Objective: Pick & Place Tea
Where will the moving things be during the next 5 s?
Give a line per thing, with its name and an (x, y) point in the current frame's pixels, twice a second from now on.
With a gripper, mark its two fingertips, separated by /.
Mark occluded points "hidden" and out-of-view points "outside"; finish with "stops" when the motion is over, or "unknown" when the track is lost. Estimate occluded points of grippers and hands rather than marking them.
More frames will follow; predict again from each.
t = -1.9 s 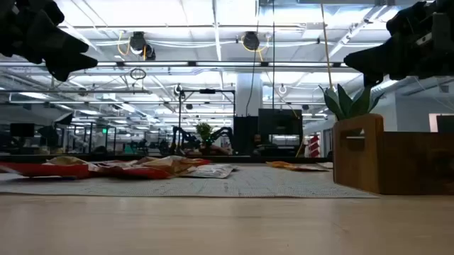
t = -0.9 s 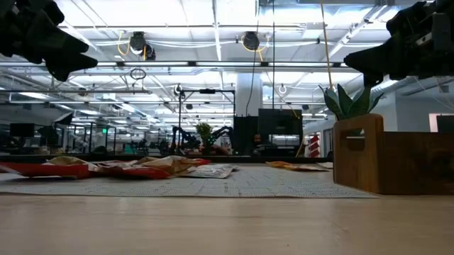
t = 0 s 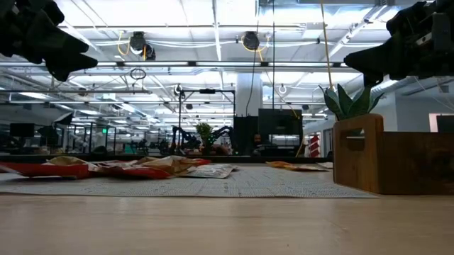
robot's right gripper: (347, 74)/(346, 75) (347, 74)/(346, 75) (347, 74)/(346, 75) (346, 74)/(346, 75) (347, 74)/(346, 75) (346, 65)/(345, 66) (346, 78)/(344, 80) (345, 122)/(350, 118) (354, 157)/(361, 148) (360, 161)/(368, 154) (366, 167)/(373, 161)

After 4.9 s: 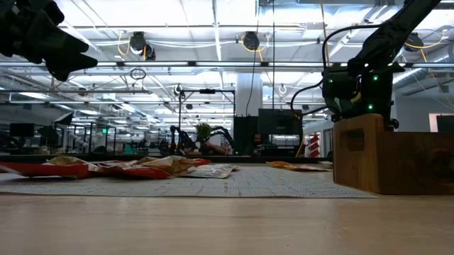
robot's right gripper: (366, 166)/(374, 160) (367, 167)/(373, 163) (369, 165)/(371, 164) (361, 158)/(367, 154) (376, 177)/(386, 169) (382, 178)/(386, 175) (370, 169)/(370, 169) (306, 61)/(306, 61) (335, 93)/(333, 94) (404, 148)/(404, 137) (407, 170)/(415, 162)

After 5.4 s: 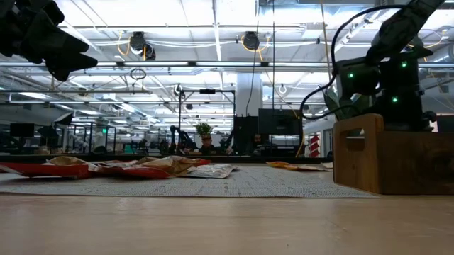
yellow tea packet: hidden hidden hidden (349, 113) (413, 110) (452, 108) hidden hidden hidden hidden hidden
robot's right gripper: (401, 172)/(411, 165) (427, 185)/(432, 181) (413, 181)/(413, 181) (353, 112)/(353, 112) (425, 84)/(425, 84) outside outside outside outside outside outside

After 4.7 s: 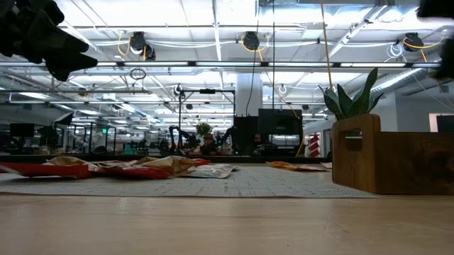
robot's right gripper: (440, 47)/(428, 70) outside outside outside (352, 42)/(348, 57) outside outside outside outside outside outside

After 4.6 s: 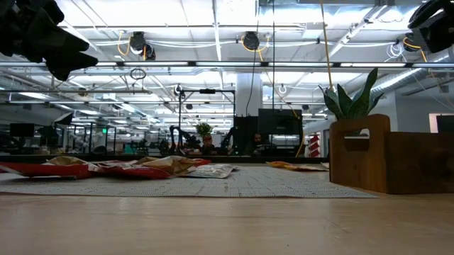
robot's right gripper: outside outside outside outside outside outside outside (398, 96)/(398, 96) (297, 117)/(297, 117) (319, 137)/(322, 135) (333, 161)/(337, 159)

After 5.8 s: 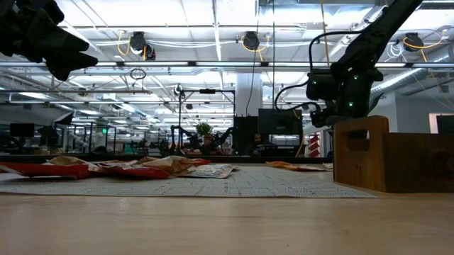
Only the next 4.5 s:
robot's right gripper: (342, 168)/(346, 168) (341, 152)/(343, 156) (343, 159)/(343, 159) (319, 156)/(319, 156) (344, 167)/(344, 167) (376, 170)/(376, 170) (346, 138)/(346, 138) (351, 138)/(349, 143) (369, 177)/(370, 170) (376, 183)/(377, 177)

